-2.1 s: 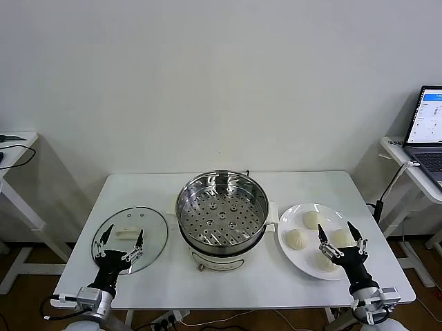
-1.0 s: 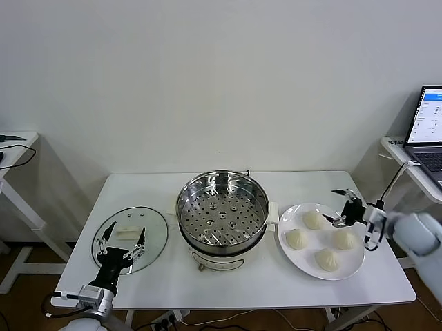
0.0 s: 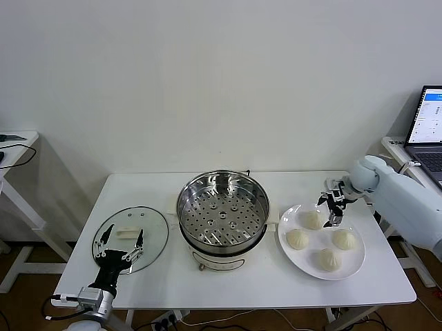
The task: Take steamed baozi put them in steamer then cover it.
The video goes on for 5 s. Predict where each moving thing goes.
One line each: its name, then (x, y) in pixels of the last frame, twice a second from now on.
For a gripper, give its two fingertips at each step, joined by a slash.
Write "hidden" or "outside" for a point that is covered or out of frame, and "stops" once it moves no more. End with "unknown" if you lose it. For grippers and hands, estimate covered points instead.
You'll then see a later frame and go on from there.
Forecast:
white baozi: (314, 220) (314, 220) (311, 212) (307, 199) (302, 187) (283, 183) (254, 186) (225, 188) (224, 191) (223, 193) (222, 194)
robot's left gripper: (111, 225)/(142, 229) (112, 226)/(143, 230) (113, 226)/(144, 230) (112, 226)/(143, 231) (111, 225)/(142, 230) (106, 223)/(137, 228) (96, 221)/(128, 226) (94, 224)/(126, 228) (93, 224)/(126, 229) (93, 224)/(126, 229) (99, 224)/(131, 229)
robot's right gripper: (320, 206)/(325, 228) (317, 210)/(323, 231) (315, 212)/(320, 229) (316, 206)/(321, 224) (300, 176)/(312, 194) (253, 173)/(275, 182) (223, 182)/(245, 184) (218, 188)/(238, 190) (216, 192)/(237, 194) (225, 175)/(250, 183) (283, 179)/(300, 201)

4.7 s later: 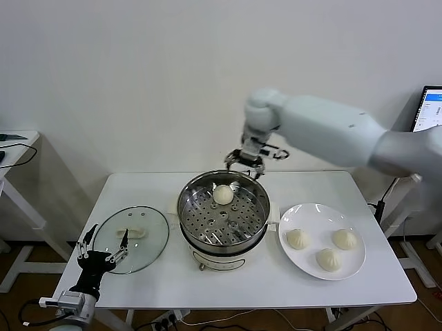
white baozi: (297, 239) (297, 239) (297, 239) (297, 239) (297, 238) (297, 238) (299, 234) (299, 207) (263, 198) (230, 201) (204, 206)
robot's left gripper: (95, 224)/(127, 229) (101, 224)/(133, 229) (102, 225)/(133, 230) (103, 227)/(134, 232) (102, 228)/(133, 233) (103, 227)/(134, 232) (101, 226)/(132, 231) (102, 224)/(133, 230) (99, 223)/(130, 228) (93, 224)/(125, 229) (90, 224)/(123, 229)
robot's right gripper: (246, 170)/(270, 184) (297, 191)/(311, 214) (304, 210)/(312, 234) (300, 225)/(308, 248) (299, 229)/(306, 252) (299, 229)/(304, 249) (304, 222)/(309, 242) (299, 192)/(305, 213) (257, 188)/(264, 210) (217, 195)/(224, 216) (204, 197)/(210, 217)

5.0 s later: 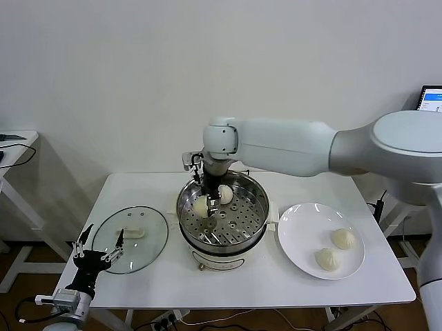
white baozi: (204, 206) (201, 215) stops
white baozi: (328, 259) (328, 259) (328, 259) (328, 259) (328, 259) (328, 259) (328, 259) (328, 257) (323, 220) (287, 189) (250, 182)
robot's right gripper: (204, 197)/(210, 217) (204, 196)/(210, 220) (257, 189)/(266, 214) (320, 216)/(331, 241) (335, 239)/(346, 264) (330, 247)/(340, 272) (328, 249)/(337, 271) (328, 248)/(336, 268) (320, 206)/(329, 226) (278, 166)/(295, 183) (233, 181)/(256, 187)

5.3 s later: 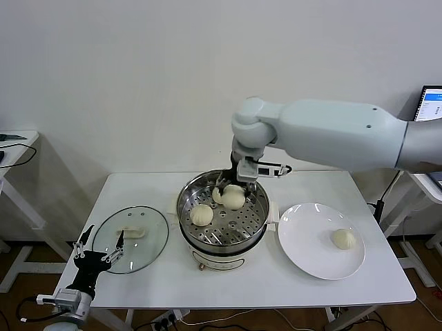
white baozi: (233, 197) (225, 216) (225, 229) (224, 232) stops
robot's right gripper: (222, 199)/(245, 202) (215, 220)/(238, 219) (215, 230)/(238, 229) (212, 232)/(241, 231) (237, 203)/(266, 209) (308, 196)/(329, 218) (343, 215)/(356, 239) (346, 223)/(356, 246) (344, 227)/(353, 250) (343, 230)/(350, 249) (344, 224)/(351, 243)

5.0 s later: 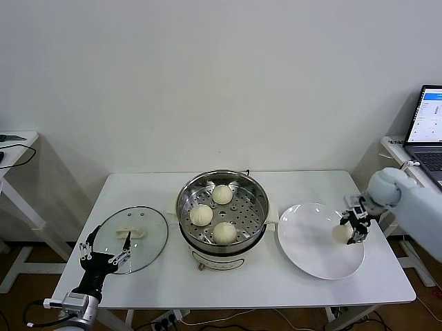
white baozi: (343, 233) (321, 207) (289, 201) (255, 199) (246, 205) (243, 208) stops
robot's left gripper: (97, 225)/(130, 231) (97, 224)/(129, 230) (94, 222)/(126, 228) (92, 222)/(124, 227) (91, 222)/(123, 228) (90, 223)/(123, 228) (90, 223)/(123, 229) (91, 219)/(124, 224) (92, 215)/(125, 219) (96, 218)/(128, 223) (101, 223)/(125, 236)
robot's right gripper: (344, 224)/(351, 243) (321, 197)/(328, 216) (276, 183)/(285, 204) (250, 190)/(259, 209) (247, 199)/(255, 216) (244, 200)/(252, 218) (250, 187)/(258, 210) (262, 165)/(263, 190) (297, 135)/(278, 154) (322, 180)/(296, 186) (326, 216)/(298, 217)

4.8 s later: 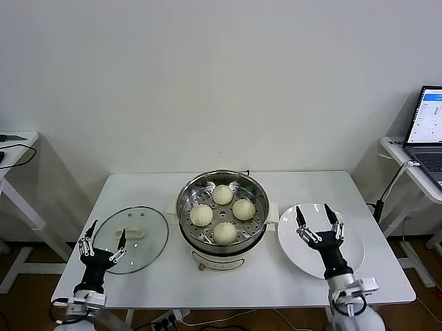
glass lid with white handle: (130, 240) (130, 240) (130, 240) (130, 240) (130, 240) (120, 228) (108, 214) (129, 207) (172, 202) (202, 200) (218, 201)
robot's left gripper: (95, 220)/(125, 229) (117, 230)/(131, 245) (124, 223)/(131, 238) (125, 213)/(132, 228) (127, 214)/(131, 223) (127, 214)/(128, 216) (98, 194)/(100, 196) (122, 179)/(124, 181) (171, 173)/(172, 176) (202, 171)/(203, 174) (219, 174)/(219, 177)
robot's right gripper: (327, 207)/(300, 209) (325, 224)/(298, 223) (324, 230)/(297, 228) (323, 233)/(296, 232) (321, 236)/(294, 234) (319, 236)/(292, 235) (320, 233)/(293, 232) (327, 231)/(299, 230) (329, 234)/(302, 232) (327, 235)/(300, 233) (325, 237)/(298, 235)

